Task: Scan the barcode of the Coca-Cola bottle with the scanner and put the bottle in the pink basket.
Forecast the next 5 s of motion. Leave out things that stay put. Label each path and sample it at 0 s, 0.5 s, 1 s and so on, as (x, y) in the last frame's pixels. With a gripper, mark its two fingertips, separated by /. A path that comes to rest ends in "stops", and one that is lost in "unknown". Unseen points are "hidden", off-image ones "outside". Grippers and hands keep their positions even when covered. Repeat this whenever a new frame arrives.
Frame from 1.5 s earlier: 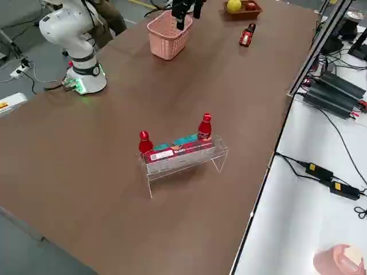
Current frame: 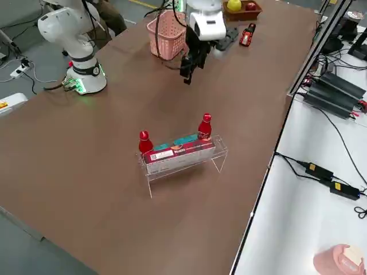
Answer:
Coca-Cola bottle: (205, 132) (205, 132) (205, 132) (205, 132) (205, 132) (205, 132) (205, 132) (205, 132) (205, 133) (207, 121) (210, 101)
robot's left gripper: outside outside outside outside (274, 6)/(261, 3) (263, 18)/(251, 15) (261, 24)/(249, 22) (257, 28)/(246, 25) (255, 29)/(243, 26) (254, 30)/(243, 28) (253, 32)/(243, 30)
robot's right gripper: (188, 82)/(200, 67) (200, 104)/(211, 89) (200, 117)/(210, 102) (200, 125)/(210, 110) (202, 129)/(212, 114) (202, 129)/(210, 117) (203, 128)/(209, 118) (204, 126)/(208, 120) (204, 126)/(208, 120) (206, 117)/(210, 111) (208, 82)/(211, 76)

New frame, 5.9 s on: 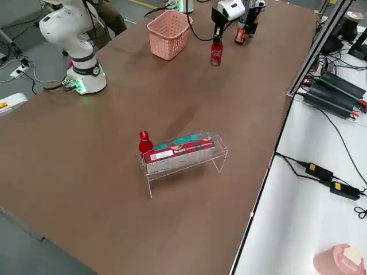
Coca-Cola bottle: (217, 52) (218, 45) (218, 38) (223, 36) (228, 36) (234, 35) (237, 36) (239, 38) (240, 37) stops
red and black barcode scanner: (243, 33) (246, 30) (249, 27) (250, 25) (251, 23) stops
robot's left gripper: (249, 34)/(246, 33) (251, 30)/(249, 29) (254, 29)/(252, 28) (257, 27)/(256, 26) (257, 25)/(256, 25) (255, 27)/(253, 26) stops
robot's right gripper: (217, 45)/(218, 39) (218, 34)/(219, 28) (218, 31)/(220, 25) (222, 22)/(223, 16) (227, 30)/(229, 25) (232, 32)/(234, 27) (236, 36)/(238, 30) (237, 36)/(239, 30) (237, 32)/(239, 27) (238, 32)/(240, 26) (238, 35)/(241, 29)

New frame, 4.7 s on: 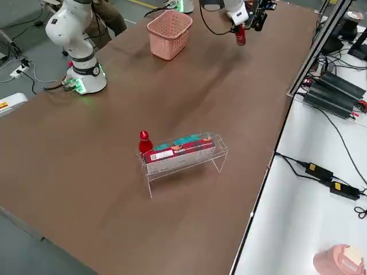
Coca-Cola bottle: (240, 34) (240, 35) (236, 33) (216, 20) (196, 11) (174, 7) (175, 16) (175, 22) (175, 24) (175, 27) (175, 30)
red and black barcode scanner: (249, 21) (249, 21) (249, 21) (248, 22) (248, 23) (251, 25) (251, 27) (251, 29) (250, 31) (250, 33) (250, 35)
robot's left gripper: (253, 28)/(252, 28) (253, 28)/(252, 28) (253, 28)/(252, 28) (253, 28)/(252, 28) (249, 31)/(248, 30) (253, 30)/(252, 30) (254, 30)/(253, 29) (252, 32)/(251, 31) (252, 33)/(251, 33) stops
robot's right gripper: (238, 32)/(240, 27) (237, 36)/(239, 31) (237, 31)/(240, 26) (221, 17)/(223, 12) (196, 6)/(197, 0) outside (175, 11)/(176, 7) (175, 13)/(176, 10) (176, 17)/(176, 13) (176, 21)/(176, 18) (176, 24)/(176, 21)

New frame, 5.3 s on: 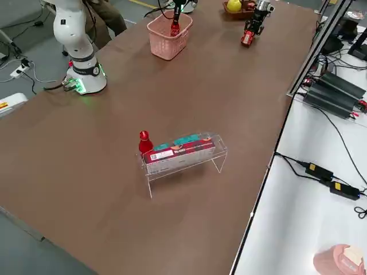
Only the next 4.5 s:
robot's left gripper: (251, 37)/(250, 36) (251, 37)/(250, 37) (252, 38)/(249, 37) (255, 38)/(248, 35) (258, 37)/(247, 33) (261, 32)/(250, 28) (270, 17)/(261, 13) outside outside outside
robot's right gripper: (176, 25)/(176, 21) (176, 25)/(177, 19) (183, 16)/(185, 7) (208, 14)/(212, 2) (196, 29)/(207, 19) (179, 35)/(193, 25) (180, 34)/(194, 24) (181, 32)/(196, 22) (183, 27)/(198, 17) (182, 24)/(197, 14)

